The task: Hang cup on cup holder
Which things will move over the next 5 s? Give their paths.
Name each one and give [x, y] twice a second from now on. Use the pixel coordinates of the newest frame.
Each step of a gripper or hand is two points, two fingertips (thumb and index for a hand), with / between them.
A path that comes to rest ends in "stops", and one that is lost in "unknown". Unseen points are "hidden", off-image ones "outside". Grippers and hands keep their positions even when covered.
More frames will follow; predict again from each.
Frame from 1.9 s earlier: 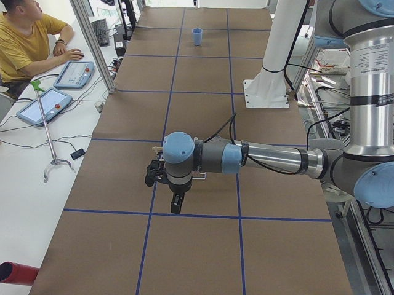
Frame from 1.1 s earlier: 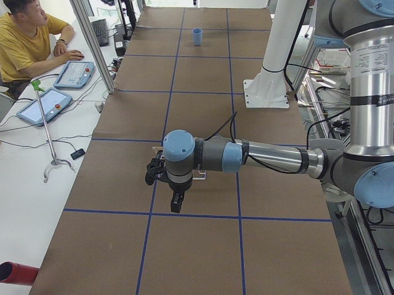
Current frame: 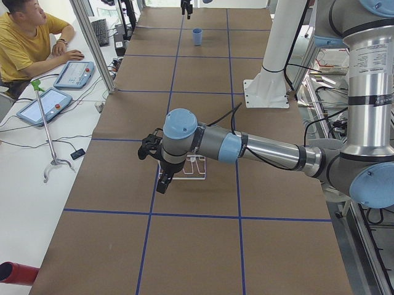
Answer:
light blue cup: [197, 37] [197, 37] [197, 37] [194, 36] [191, 34] [190, 32] [188, 29] [195, 26] [204, 26] [213, 27] [220, 28]
robot's left gripper: [163, 190]/[174, 171] [161, 196]/[172, 177] [161, 197]/[172, 178] [163, 198]/[174, 178] [160, 194]/[172, 175] [156, 174]/[166, 155] [165, 143]/[172, 122] [178, 113]/[182, 92] [193, 79]/[194, 58] [206, 56]/[206, 36] [217, 51]/[216, 33]
robot's right gripper: [188, 22]/[183, 18] [194, 31]/[189, 27] [196, 36]/[193, 33] [195, 35]/[195, 34] [191, 32]/[191, 31] [186, 30]/[186, 30] [188, 28]/[188, 28] [195, 26]/[194, 27] [203, 29]/[203, 29] [217, 36]/[216, 37] [220, 37]/[220, 38]

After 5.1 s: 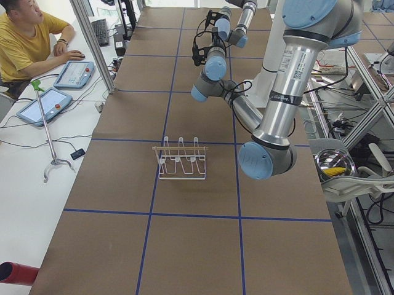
light blue cup: [222, 28] [221, 30] [219, 32] [218, 33] [219, 34] [219, 34] [219, 35] [215, 39] [203, 48] hidden hidden
hand (with wristwatch) on the left: [63, 52]/[58, 56] [62, 50]/[57, 55] [60, 49]/[56, 53] [57, 49]/[53, 54] [54, 51]/[50, 56] [38, 49]/[33, 53] [24, 49]/[20, 50] [41, 56]/[37, 59] [46, 58]/[42, 61] stops
hand (bare wrist) on the right: [78, 52]/[85, 55] [71, 48]/[78, 50] [65, 44]/[72, 45] [50, 37]/[53, 36] [26, 26]/[23, 24] [48, 37]/[50, 36] [74, 49]/[81, 51] [76, 51]/[83, 53] stops
robot's left gripper: [219, 51]/[217, 32] [220, 49]/[219, 31] [221, 49]/[219, 31] [221, 47]/[220, 32] [221, 45]/[221, 32] [222, 45]/[221, 32] [222, 46]/[221, 33] [219, 49]/[218, 37] [206, 58]/[207, 45] [191, 69]/[193, 56] [181, 86]/[183, 72]
robot's right gripper: [219, 37]/[219, 38] [216, 40]/[216, 40] [216, 40]/[215, 41] [217, 41]/[216, 42] [218, 41]/[218, 44] [220, 38]/[217, 46] [222, 27]/[217, 41] [203, 33]/[199, 42] [184, 30]/[184, 33] [183, 27]/[183, 25] [189, 21]/[188, 16]

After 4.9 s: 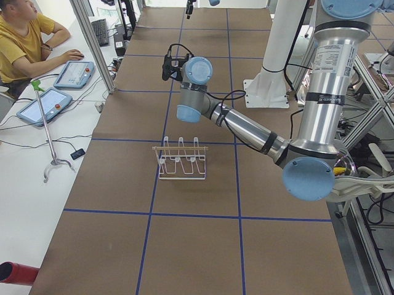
light blue cup: hidden hidden [167, 100] [166, 111] [164, 122] [163, 129] [163, 134] [164, 138] [166, 142] stops
hand (bare wrist) on the right: [76, 52]/[84, 54] [76, 52]/[84, 54] [77, 51]/[84, 54] [79, 47]/[86, 48] [82, 42]/[88, 43] stops
robot's left gripper: [183, 81]/[185, 67] [175, 94]/[178, 80] [169, 107]/[173, 93] [164, 119]/[168, 106] [166, 128]/[169, 116] [165, 135]/[168, 124] [163, 134]/[165, 124] [165, 131]/[166, 129] [166, 132]/[168, 126] [164, 138]/[169, 124] [158, 161]/[167, 146]
robot's right gripper: [187, 23]/[186, 19] [193, 14]/[191, 8] [196, 11]/[193, 5] stops

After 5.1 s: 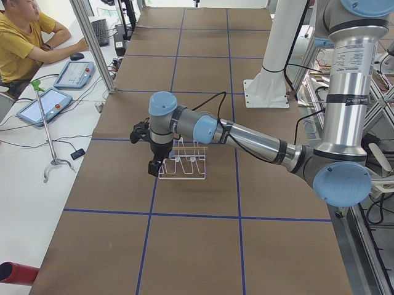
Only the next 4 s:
hand (bare wrist) on the right: [84, 41]/[90, 42] [67, 38]/[73, 39] [50, 35]/[56, 37] [49, 34]/[56, 36] [65, 34]/[72, 36] [81, 35]/[87, 37] [82, 37]/[88, 39] [83, 39]/[89, 41] [84, 41]/[90, 42]
robot's left gripper: [156, 172]/[166, 156] [162, 202]/[172, 183] [167, 207]/[176, 186] [171, 205]/[179, 184] stops

